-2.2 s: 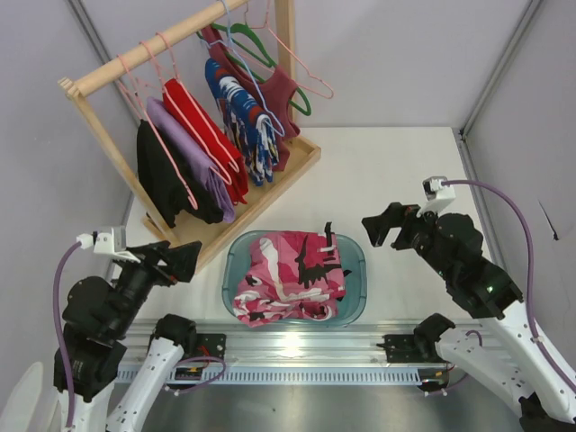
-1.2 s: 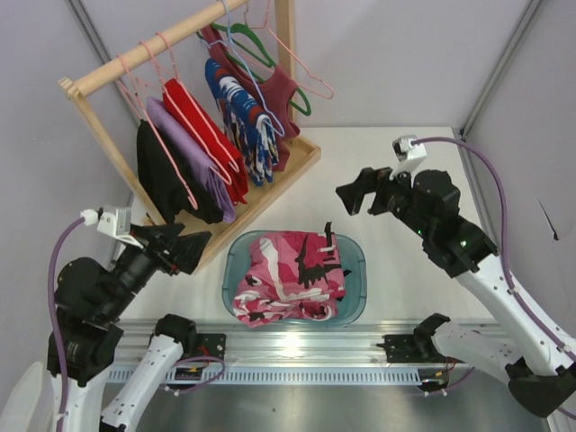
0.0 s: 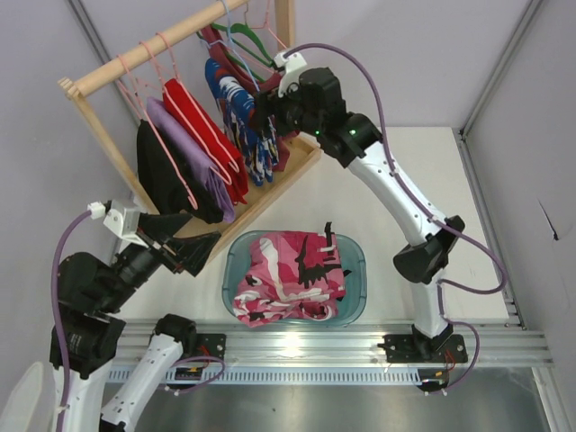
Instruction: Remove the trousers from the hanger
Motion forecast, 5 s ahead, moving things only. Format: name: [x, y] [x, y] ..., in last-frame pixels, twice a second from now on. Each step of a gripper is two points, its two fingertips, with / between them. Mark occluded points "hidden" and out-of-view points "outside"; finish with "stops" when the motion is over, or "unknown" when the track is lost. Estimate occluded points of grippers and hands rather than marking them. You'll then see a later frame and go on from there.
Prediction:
blue patterned trousers: [245, 121] [245, 121] [240, 116] [236, 112] [240, 113] [245, 112] [243, 105] [237, 97] [242, 102] [271, 125] [301, 161]
light blue wire hanger: [243, 74] [243, 74] [241, 73] [239, 71] [241, 70] [243, 67] [241, 60] [237, 52] [242, 53] [274, 75] [307, 105]
robot's left gripper: [191, 214]/[219, 230] [189, 223]/[217, 240] [187, 225]/[216, 242] [189, 226]/[217, 242] [189, 226]/[218, 242] [196, 223]/[224, 237] [197, 223]/[224, 236] [199, 221]/[226, 235] [199, 221]/[226, 235] [198, 202]/[224, 226] [241, 166]/[254, 186]
robot's right gripper: [249, 124]/[273, 112] [241, 114]/[260, 103] [246, 113]/[254, 108] [255, 108]/[255, 108] [257, 104]/[257, 104] [259, 93]/[259, 93] [255, 92]/[255, 92] [254, 91]/[254, 91] [257, 85]/[257, 85] [294, 99]/[294, 99] [337, 156]/[337, 156]

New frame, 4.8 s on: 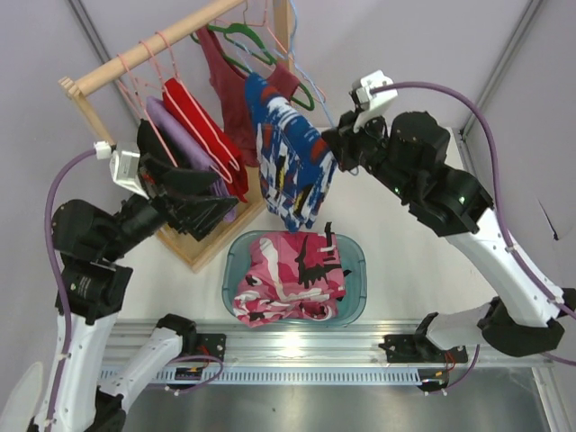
blue patterned trousers: [291, 153] [323, 178] [331, 192] [329, 197] [323, 196] [314, 194] [303, 206] [291, 221] [286, 226] stops
light blue wire hanger: [298, 95] [326, 127] [337, 141] [331, 144] [332, 147] [328, 152] [309, 155] [287, 153] [278, 160] stops
robot's left gripper: [221, 173]/[238, 195] [296, 157]/[315, 163] [319, 118]/[349, 136] [344, 127]/[376, 129] [359, 115]/[362, 114] [355, 137]/[359, 136] [329, 129]/[333, 128] [309, 124]/[312, 122] [298, 130]/[301, 127] stops
robot's right gripper: [325, 131]/[325, 131] [354, 165]/[354, 165] [365, 177]/[366, 177] [359, 181]/[359, 181] [356, 184]/[356, 184] [364, 180]/[396, 163] [361, 218]/[394, 199] [343, 233]/[368, 207] [327, 247]/[349, 223] [304, 269]/[325, 241] [287, 251]/[317, 227]

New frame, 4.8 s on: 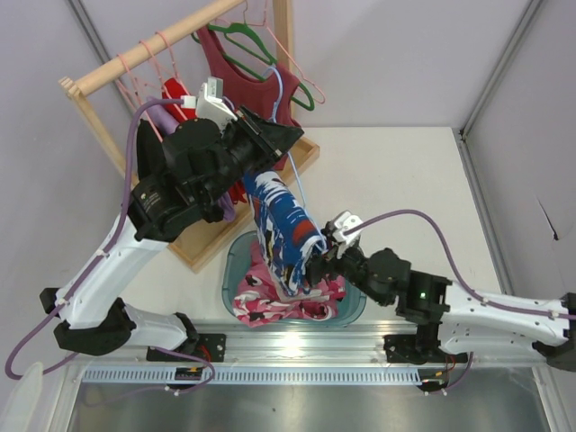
light blue wire hanger: [277, 162] [277, 165] [271, 163] [270, 163] [270, 164] [269, 164] [267, 164] [265, 163] [265, 162] [266, 165] [268, 168]
robot's left gripper: [296, 132]/[299, 129] [291, 129]/[294, 127] [282, 129]/[284, 127] [281, 133]/[284, 131] [282, 133]/[284, 131] [281, 133]/[284, 131] [282, 133]/[284, 131] [279, 130]/[281, 128] [279, 131]/[281, 128] [280, 132]/[283, 129] [282, 137]/[285, 135]
robot's right gripper: [293, 255]/[320, 231] [302, 234]/[335, 216] [313, 234]/[345, 216] [312, 236]/[344, 216] [323, 245]/[352, 221] [319, 251]/[347, 225] [321, 256]/[348, 228] [319, 269]/[342, 240] [303, 259]/[330, 232] [303, 250]/[332, 223] [294, 243]/[323, 216]

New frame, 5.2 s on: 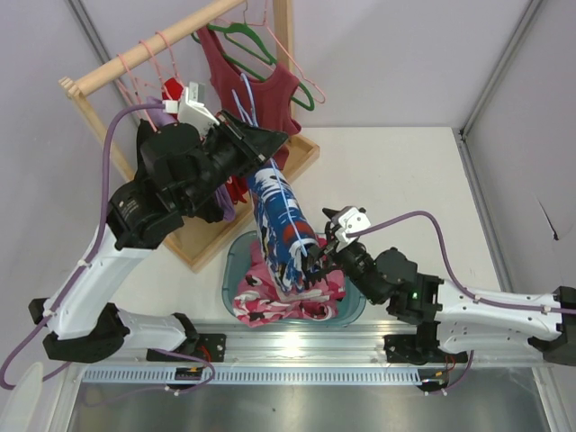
blue patterned trousers: [283, 229] [282, 222] [289, 225] [294, 215] [305, 185] [316, 160] [353, 162] [375, 198] [354, 213] [352, 213] [330, 229]
light blue wire hanger: [268, 167] [263, 165] [269, 168] [272, 184] [268, 183] [263, 202] [252, 212] [243, 216] [237, 216] [235, 217] [231, 220]
robot's left gripper: [282, 136]/[284, 134] [277, 138]/[279, 136] [284, 142]/[286, 140] [277, 165]/[279, 163] [280, 185]/[280, 185] [271, 200]/[271, 200] [257, 215]/[257, 215] [251, 223]/[251, 223] [242, 224]/[242, 224] stops
robot's right gripper: [293, 231]/[323, 209] [300, 217]/[312, 209] [305, 208]/[307, 207] [305, 194]/[307, 193] [317, 150]/[318, 149] [333, 122]/[335, 121] [396, 102]/[398, 102] [379, 160]/[381, 159] [369, 172]/[371, 171] [385, 156]/[387, 155] [348, 192]/[349, 191]

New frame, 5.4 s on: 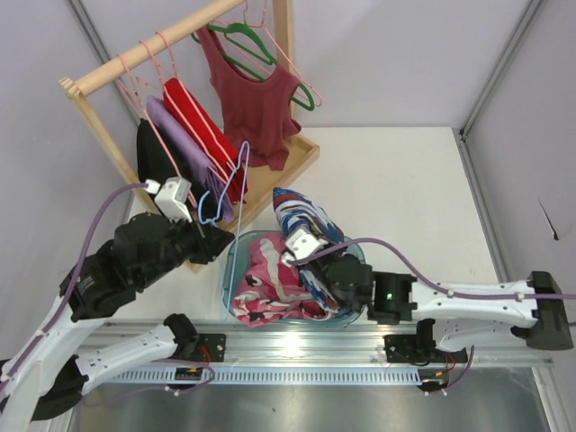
blue patterned trousers: [312, 243] [302, 250] [297, 255] [300, 264] [301, 266] [300, 269] [297, 271] stops
light blue wire hanger: [229, 222] [224, 234] [223, 238] [224, 239] [226, 239] [228, 238] [229, 237] [239, 233] [260, 212] [283, 201] [298, 211]
robot's left gripper: [233, 234]/[233, 234] [228, 245]/[228, 245] [227, 249]/[227, 249] [228, 249]/[228, 249] [231, 249]/[231, 249] [233, 249]/[233, 249] [234, 248]/[234, 248] [240, 246]/[240, 246] [265, 228]/[265, 228] [291, 196]/[291, 196] [297, 191]/[297, 191]
robot's right gripper: [308, 228]/[309, 226] [277, 235]/[279, 234] [264, 242]/[265, 240] [275, 267]/[276, 266] [290, 272]/[290, 271] [278, 306]/[289, 268] [285, 259]/[291, 253] [270, 289]/[278, 282] [293, 259]/[319, 242] [302, 249]/[334, 228] [304, 218]/[332, 200]

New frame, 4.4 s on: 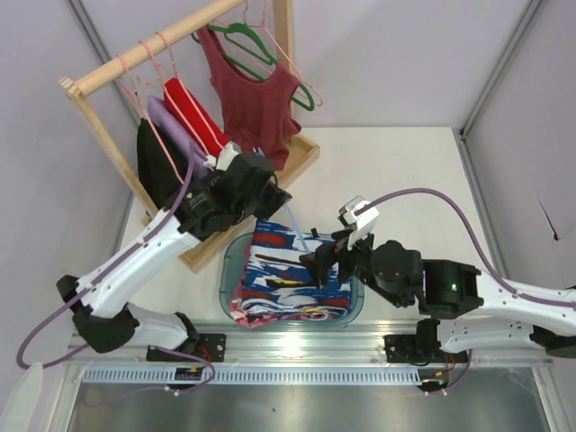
light blue wire hanger: [280, 199] [297, 210] [302, 215] [301, 217] [299, 217] [310, 205] [325, 189] [311, 151] [276, 101] [257, 83] [331, 52]
robot's left gripper: [288, 197]/[288, 197] [297, 192]/[297, 192] [303, 206]/[303, 206] [302, 208]/[302, 208] [305, 209]/[305, 209] [299, 220]/[314, 192] [294, 205]/[318, 177] [247, 215]/[275, 223] [250, 235]/[272, 256] [249, 245]/[269, 269] [256, 247]/[275, 271]
robot's right gripper: [301, 255]/[332, 234] [305, 216]/[334, 198] [298, 223]/[316, 209] [299, 235]/[314, 223] [310, 226]/[312, 225] [321, 219]/[321, 219] [334, 211]/[334, 211] [319, 162]/[319, 162] [278, 113]/[278, 113] [264, 91]/[264, 91] [345, 55]/[345, 55]

